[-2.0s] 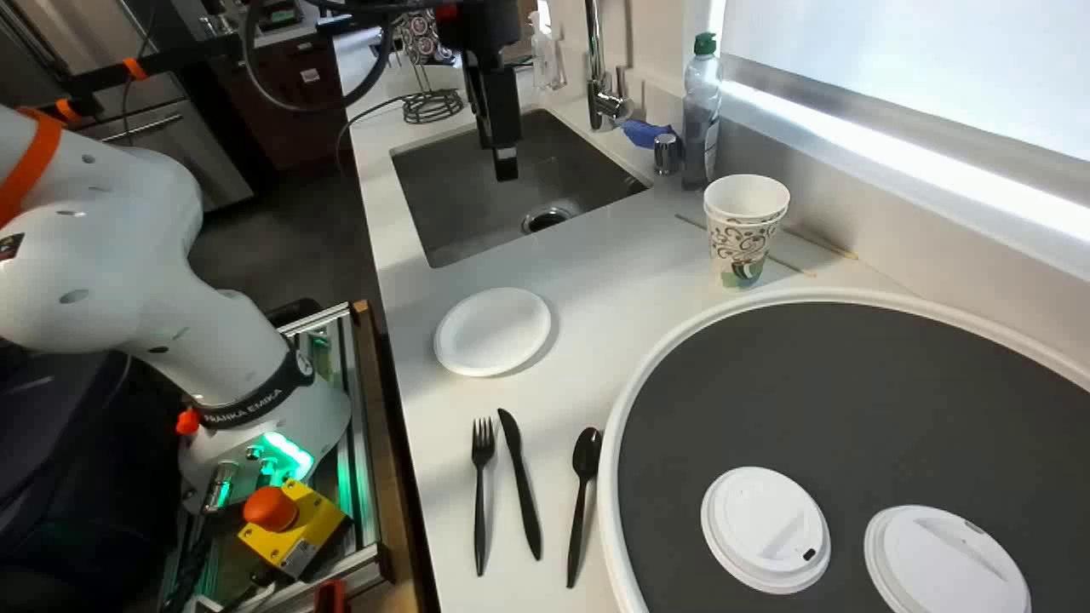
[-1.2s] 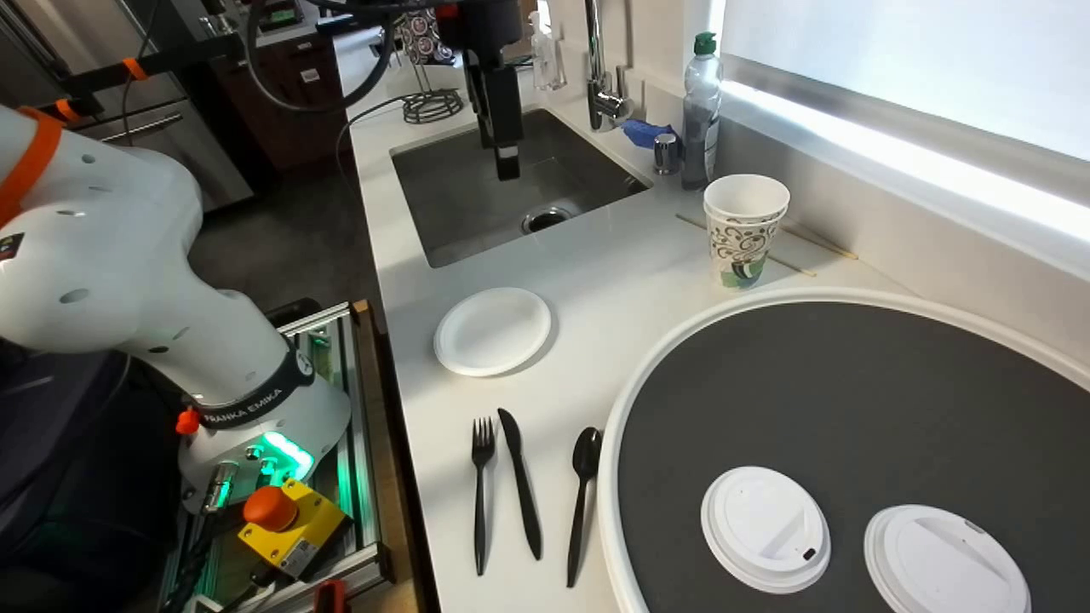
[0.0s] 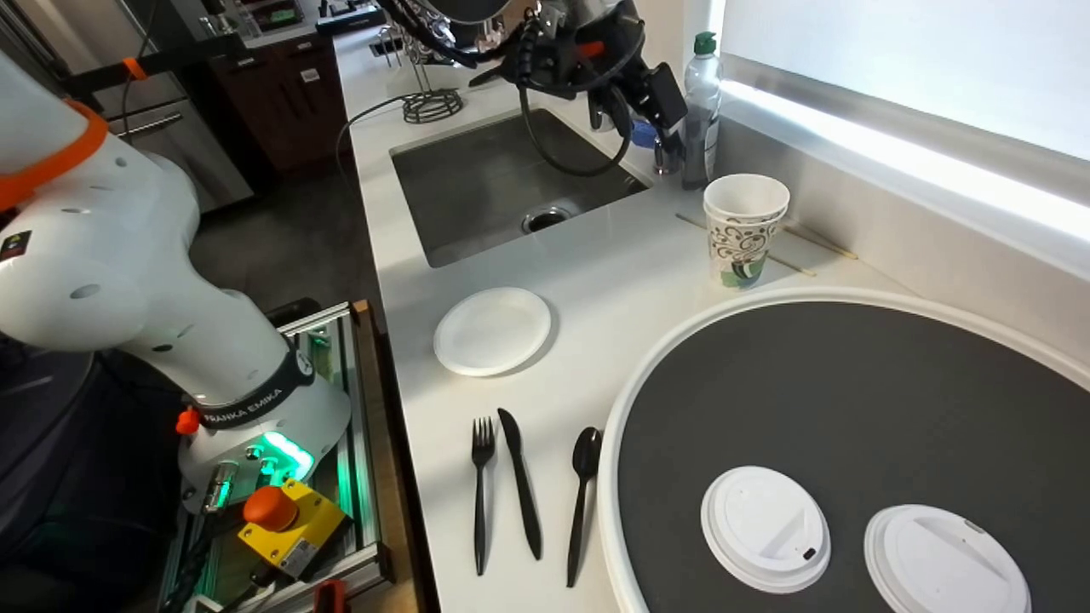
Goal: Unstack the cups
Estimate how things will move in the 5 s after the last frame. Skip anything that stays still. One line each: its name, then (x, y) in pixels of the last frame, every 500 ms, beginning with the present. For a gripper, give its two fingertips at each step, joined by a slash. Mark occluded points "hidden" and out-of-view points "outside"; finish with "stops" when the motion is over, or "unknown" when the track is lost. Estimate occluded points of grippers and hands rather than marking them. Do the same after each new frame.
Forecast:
patterned paper cup: (744, 226) (744, 226) (744, 226) (744, 226) (744, 226) (744, 226) (744, 226) (753, 223) (771, 209) (789, 189) (808, 162)
patterned paper cup: (743, 237) (743, 237) (743, 237) (743, 237) (743, 237) (743, 237) (743, 237) (749, 237) (761, 237) (777, 235) (784, 234)
gripper: (673, 149)/(629, 135) (674, 151)/(630, 137) (700, 165)/(652, 152) (719, 169)/(680, 161) (722, 168)/(706, 165) (743, 170)/(701, 161) (741, 178)/(718, 171) (739, 173)/(738, 173) (752, 159)/(751, 159) (766, 136)/(765, 136) (783, 108)/(782, 108)

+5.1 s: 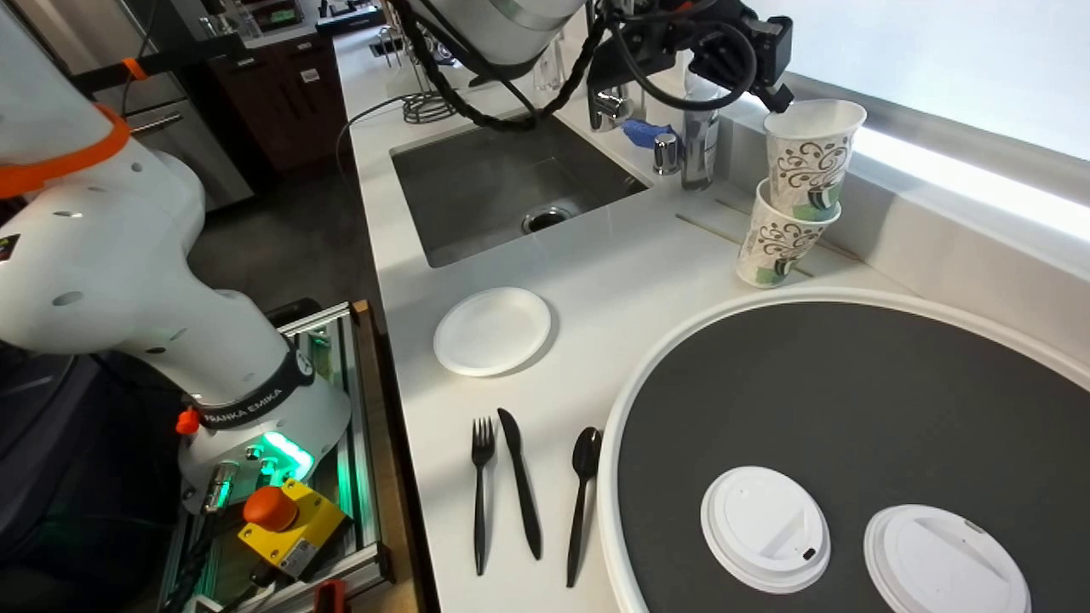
patterned paper cup: (811, 158) (814, 139) (818, 119) (800, 115) (743, 142) (694, 167) (658, 194) (643, 204) (638, 212) (634, 219) (628, 229)
gripper: (784, 106)/(782, 106) (787, 92)/(786, 92) (788, 64)/(786, 64) (786, 40)/(784, 41) (728, 72)/(726, 73) (679, 97)/(678, 97) (646, 135)/(645, 135) (632, 151)/(631, 151) (625, 161)/(624, 161) (622, 168)/(621, 168) (617, 180)/(616, 179)

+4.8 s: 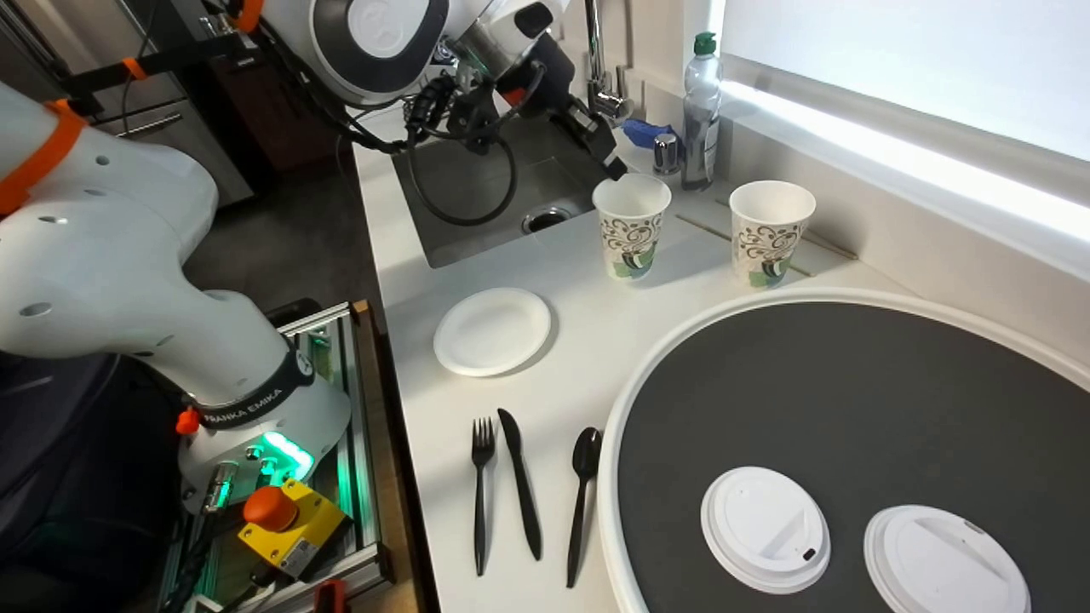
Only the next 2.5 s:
gripper: (619, 175)/(619, 175) (614, 186)/(613, 185) (620, 189)/(601, 178) (623, 169)/(594, 152) (617, 148)/(587, 130) (619, 141)/(588, 123)

